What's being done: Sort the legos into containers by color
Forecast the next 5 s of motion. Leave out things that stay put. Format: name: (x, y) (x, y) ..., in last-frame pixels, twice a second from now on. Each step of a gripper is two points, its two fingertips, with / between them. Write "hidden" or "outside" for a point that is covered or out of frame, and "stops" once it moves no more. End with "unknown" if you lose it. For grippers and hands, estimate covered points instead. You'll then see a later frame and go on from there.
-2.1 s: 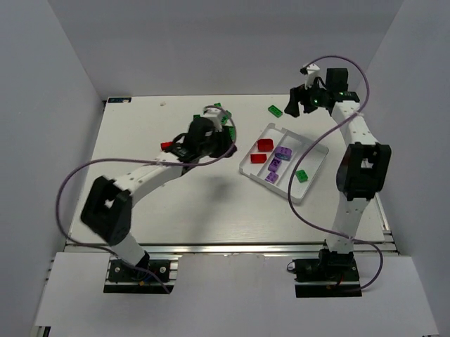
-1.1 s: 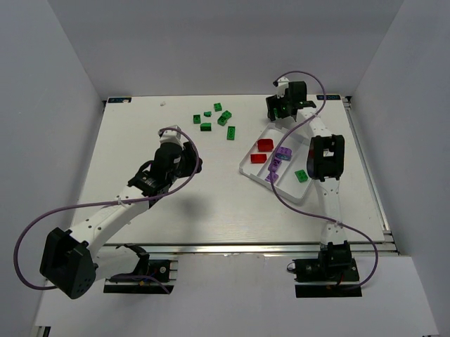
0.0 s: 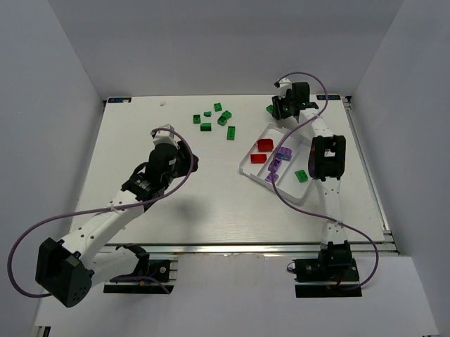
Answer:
long green brick: (273, 110) (283, 117) (297, 126) (300, 154) (298, 164) stops
small red brick: hidden hidden hidden hidden hidden hidden hidden (161, 171) (161, 171) (164, 170) (173, 169)
robot's left gripper: (183, 161)/(197, 157) (180, 161)/(194, 157) (179, 159)/(194, 156) (178, 161)/(195, 157) (177, 163)/(194, 158) (167, 165)/(185, 156) (156, 178)/(174, 165) (157, 174)/(175, 162) (155, 176)/(170, 166) (158, 170)/(165, 165) (170, 167)/(178, 162)
robot's right gripper: (274, 114)/(280, 112) (275, 107)/(282, 104) (299, 135)/(306, 133) (303, 164)/(310, 162) (300, 169)/(317, 164) (302, 150)/(313, 140) (300, 148)/(302, 146) (298, 153)/(301, 150) stops

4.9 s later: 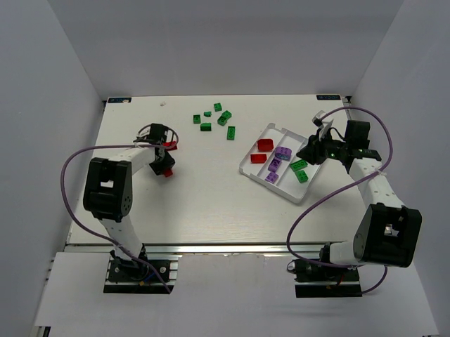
small red brick: (167, 172) (198, 158) (217, 161) (236, 165) (254, 169) stops
robot's left gripper: (163, 172)/(170, 167) (195, 155)/(202, 151) (226, 150)/(234, 148) (246, 154)/(254, 153) (246, 159)/(260, 158) (215, 152)/(236, 148) (171, 172)/(191, 163) (159, 183)/(178, 171) stops
robot's right gripper: (297, 154)/(301, 150) (297, 154)/(301, 151) (297, 155)/(302, 151) (297, 156)/(302, 151) (296, 159)/(301, 154) (278, 143)/(284, 139) (229, 130)/(245, 124) (227, 138)/(242, 135) (226, 134)/(240, 132) (231, 134)/(238, 132) (223, 134)/(229, 131)

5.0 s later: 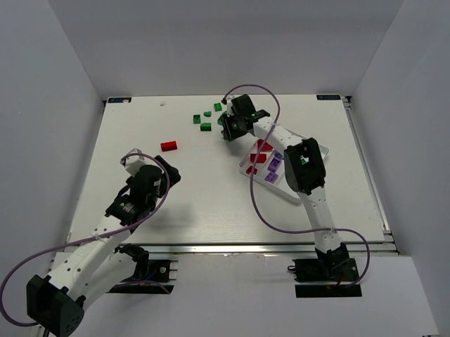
long green brick: (228, 133) (247, 127) (282, 140) (303, 152) (306, 162) (306, 167) (309, 164) stops
robot's left gripper: (157, 182)/(175, 169) (165, 180)/(183, 168) (170, 179)/(187, 167) (172, 177)/(190, 166) (173, 178)/(191, 167) (172, 177)/(191, 167) (164, 155)/(184, 144) (158, 156)/(172, 141) (166, 156)/(174, 140) (170, 149)/(175, 136) (175, 151)/(178, 146)
robot's right gripper: (226, 137)/(232, 135) (242, 124)/(247, 119) (283, 144)/(288, 140) (306, 160)/(312, 156) (306, 166)/(311, 164) (304, 164)/(313, 161) (307, 153)/(323, 142) (305, 149)/(306, 148) (303, 154)/(305, 153) stops

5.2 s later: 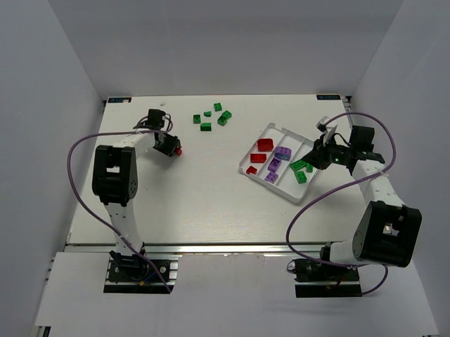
long red brick: (175, 150) (214, 150) (245, 149) (255, 152) (260, 154) stops
robot's left gripper: (177, 153)/(180, 148) (222, 155)/(226, 152) (247, 157)/(252, 156) (252, 158)/(260, 156) (240, 157)/(259, 154) (199, 155)/(221, 151) (171, 173)/(192, 164) (158, 180)/(178, 168) (149, 179)/(169, 167) (152, 175)/(169, 165) (150, 173)/(167, 162)
robot's right gripper: (303, 158)/(304, 157) (303, 159)/(305, 158) (303, 161)/(305, 159) (303, 161)/(305, 160) (297, 163)/(299, 161) (261, 136)/(271, 126) (234, 115)/(251, 112) (218, 119)/(231, 120) (212, 116)/(226, 116) (200, 129)/(212, 120) (203, 129)/(212, 116)

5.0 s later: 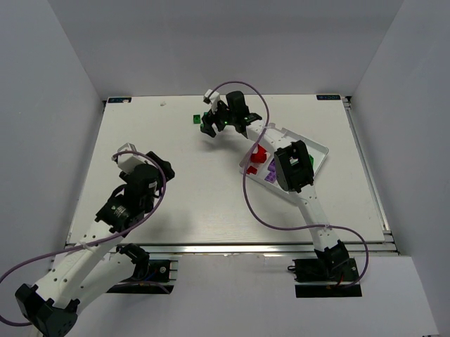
tall green rectangular brick: (205, 127) (205, 127) (204, 128) (203, 131) (202, 134) (219, 125) (255, 115) (267, 123) (268, 129) stops
green square brick: (197, 119) (197, 119) (197, 119) (197, 119) (197, 119) (197, 119) (197, 119) (197, 119) (197, 119) (195, 125) (192, 133)
robot's left gripper: (150, 173)/(167, 162) (150, 173)/(167, 162) (150, 174)/(167, 162) (151, 174)/(168, 163) (153, 169)/(169, 158) (170, 149)/(186, 139) (202, 110)/(204, 109) (213, 92)/(213, 92) (207, 92)/(207, 92) (208, 98)/(208, 98) (212, 99)/(212, 99)
robot's right gripper: (202, 130)/(211, 117) (204, 129)/(211, 116) (205, 133)/(210, 123) (204, 129)/(207, 124) (204, 135)/(206, 131) (221, 113)/(223, 108) (266, 116)/(269, 111) (273, 125)/(276, 121) (271, 129)/(274, 125) stops

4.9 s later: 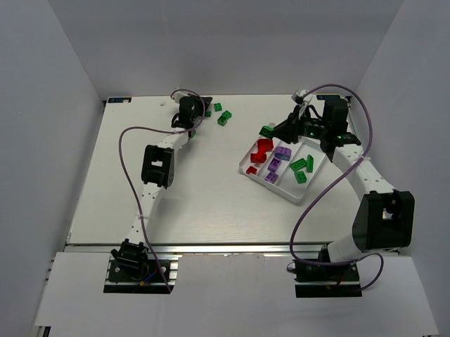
tall green rectangular brick: (266, 132) (268, 133) (269, 134) (270, 135) (270, 134) (270, 134) (270, 134) (280, 145) (288, 158) (292, 169) (293, 172)
tiny green piece: (207, 114) (208, 114) (208, 114) hidden (208, 114) (208, 114) (208, 114) (208, 114) (210, 115) (214, 117) (220, 121)
robot's left gripper: (211, 98)/(211, 98) (212, 99)/(212, 99) (217, 103)/(217, 103) (219, 105)/(219, 105) (206, 94)/(206, 94) (195, 93)/(195, 93) (203, 103)/(203, 103) (206, 105)/(206, 105) (211, 106)/(211, 106) (216, 110)/(216, 110) (226, 115)/(226, 115)
robot's right gripper: (271, 131)/(273, 128) (272, 132)/(275, 129) (273, 133)/(276, 129) (274, 134)/(277, 130) (274, 133)/(277, 130) (274, 134)/(277, 131) (275, 134)/(278, 131) (284, 147)/(288, 144) (293, 160)/(297, 157) (296, 171)/(299, 167) (296, 172)/(300, 169)

